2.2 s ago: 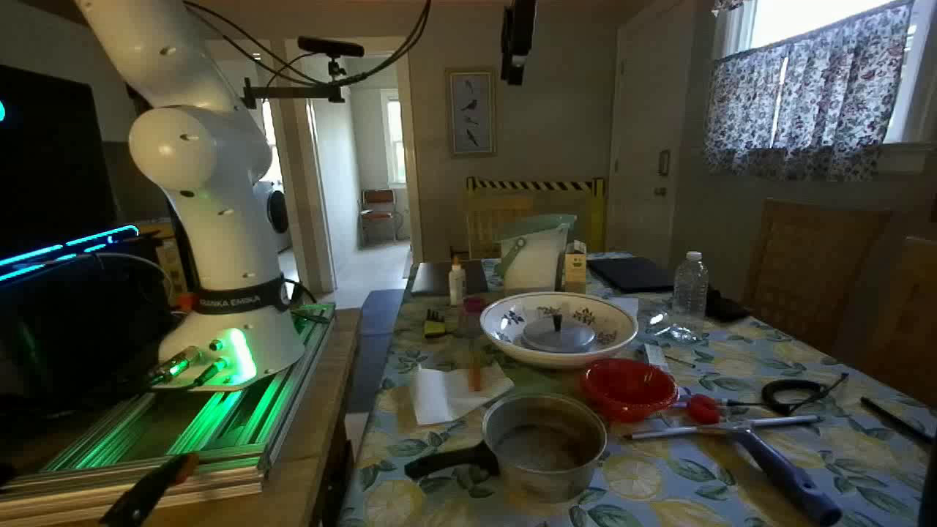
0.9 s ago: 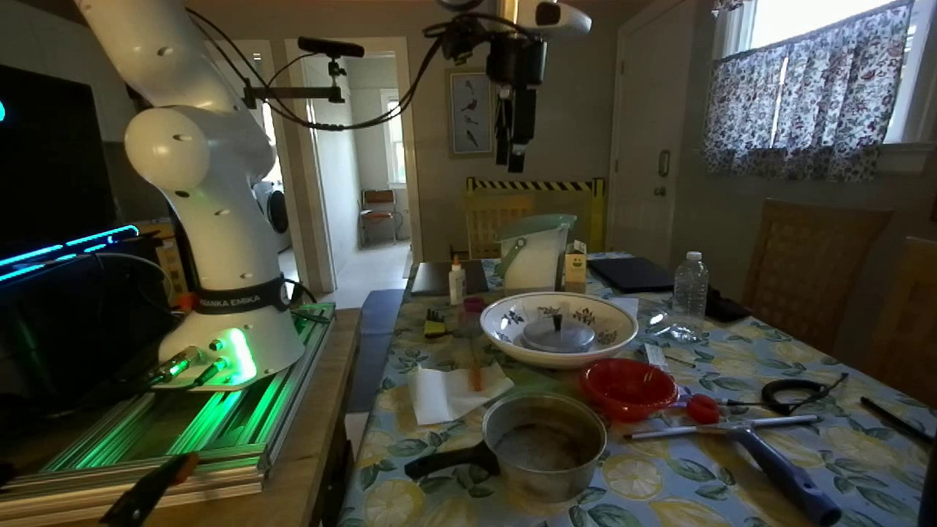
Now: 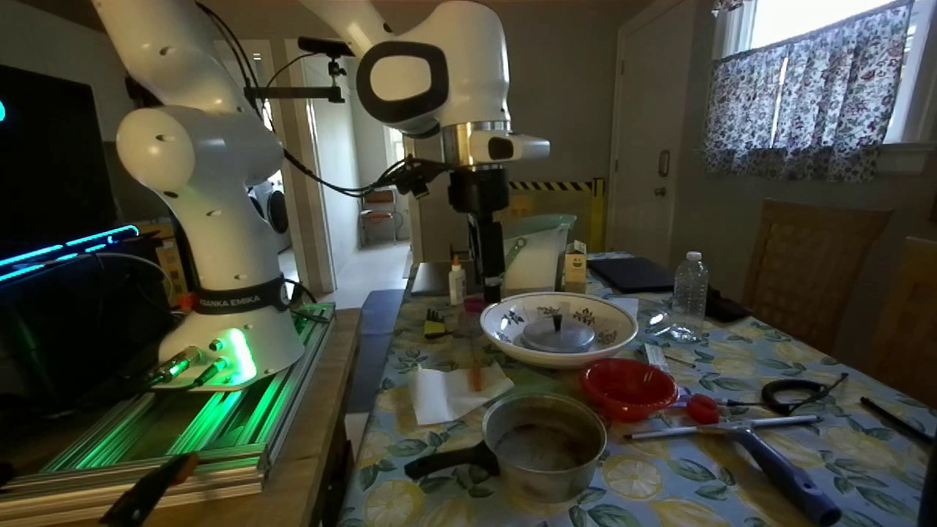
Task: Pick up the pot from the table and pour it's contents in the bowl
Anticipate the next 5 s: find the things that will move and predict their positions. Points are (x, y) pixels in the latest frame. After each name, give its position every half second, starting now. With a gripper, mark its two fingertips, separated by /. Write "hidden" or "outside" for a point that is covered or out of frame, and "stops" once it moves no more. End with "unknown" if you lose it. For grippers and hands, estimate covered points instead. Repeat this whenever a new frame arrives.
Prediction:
metal pot with black handle: (533, 448) (533, 448) (533, 448) (533, 448) (533, 448) (533, 448) (533, 448) (535, 449) (537, 450) (552, 443) (573, 408)
gripper: (494, 301)/(484, 284) (460, 368)/(453, 337) (457, 380)/(449, 347) (466, 385)/(455, 351) (460, 427)/(449, 389) (449, 460)/(436, 416) (455, 486)/(442, 439) (461, 486)/(452, 457) (461, 480)/(457, 467) (471, 466)/(467, 455) (513, 426)/(506, 420)

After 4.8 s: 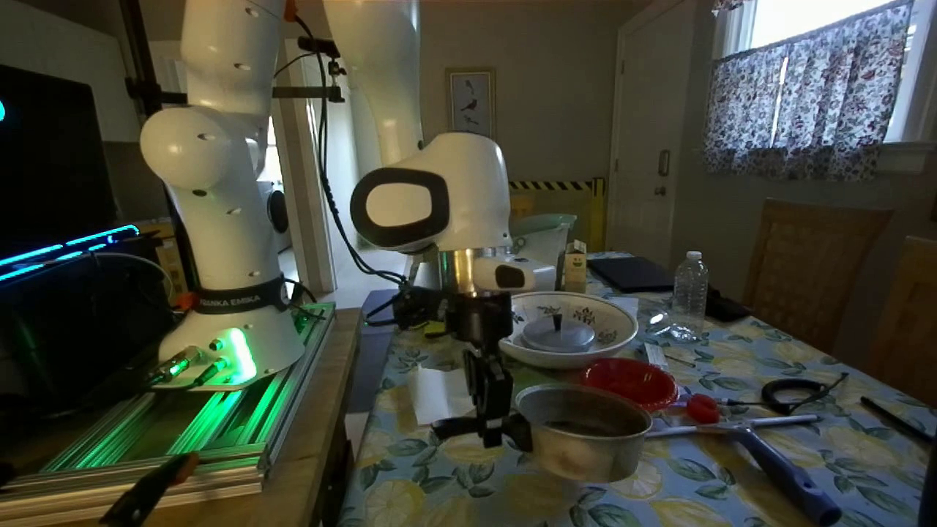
metal pot with black handle: (570, 432) (579, 372) (588, 312) (595, 270) (597, 261) (599, 253) (598, 239) (595, 229) (592, 220) (589, 209) (586, 199)
gripper: (493, 445)/(487, 437) (543, 385)/(535, 383) (557, 319)/(549, 323) (545, 278)/(539, 286) (546, 280)/(539, 288) (553, 260)/(546, 270) (559, 223)/(553, 236) (556, 201)/(549, 215) (563, 188)/(557, 201) (563, 174)/(558, 184) (556, 157)/(553, 166)

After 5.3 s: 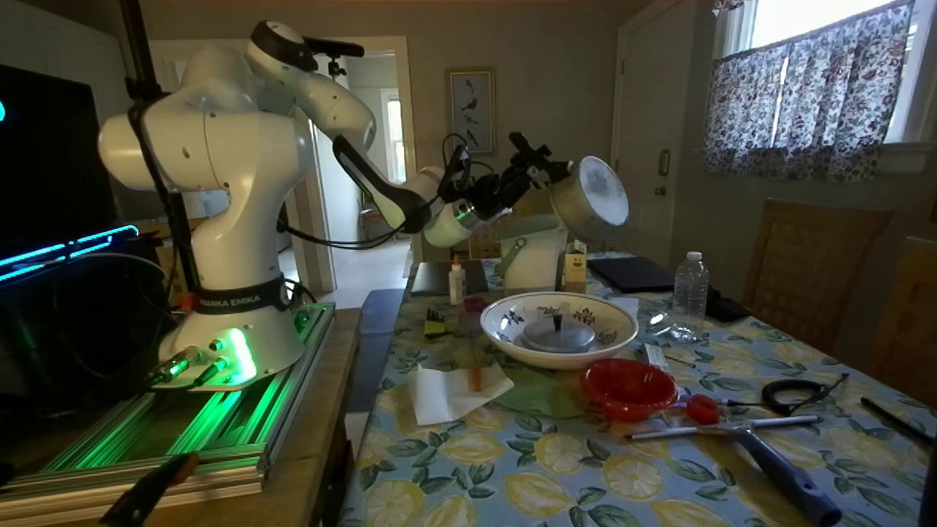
metal pot with black handle: (584, 193) (579, 188) (581, 192) (584, 197) (588, 200) (596, 197) (598, 205) (591, 238) (590, 271) (602, 285) (612, 306)
gripper: (549, 149)/(548, 157) (541, 144)/(540, 151) (545, 148)/(544, 156) (550, 156)/(548, 165) (552, 158)/(550, 169) (557, 160)/(553, 174) (549, 186)/(545, 202) (530, 241)/(526, 253) (506, 301)/(506, 306) (522, 309)/(523, 310) (525, 331)/(527, 332)

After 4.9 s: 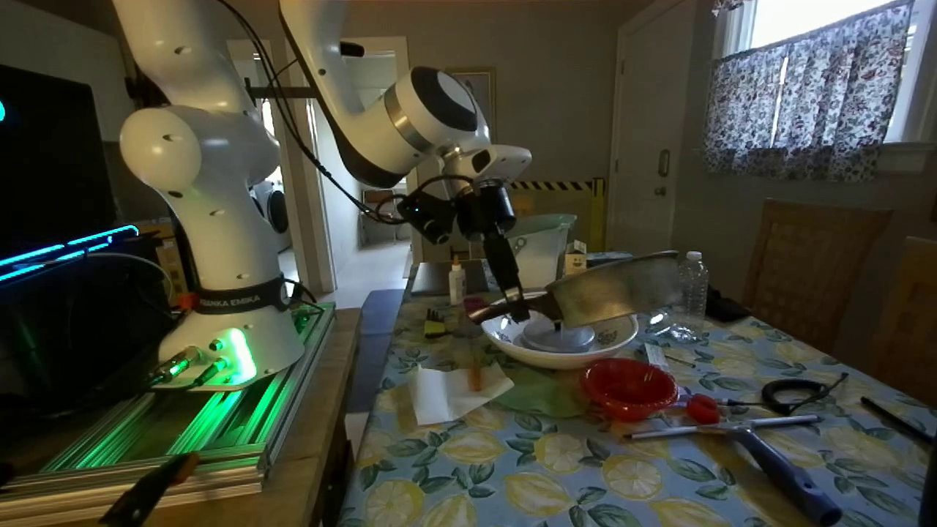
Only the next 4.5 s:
metal pot with black handle: (605, 290) (631, 349) (627, 416) (648, 437) (672, 451) (697, 465) (710, 467) (703, 465) (684, 472) (687, 474)
gripper: (524, 317)/(525, 319) (540, 368)/(540, 364) (537, 423)/(538, 412) (544, 462)/(546, 449) (578, 459)/(579, 445) (591, 460)/(590, 446) (606, 462)/(604, 448) (607, 458)/(603, 445) (609, 467)/(599, 438) (586, 398)/(579, 369)

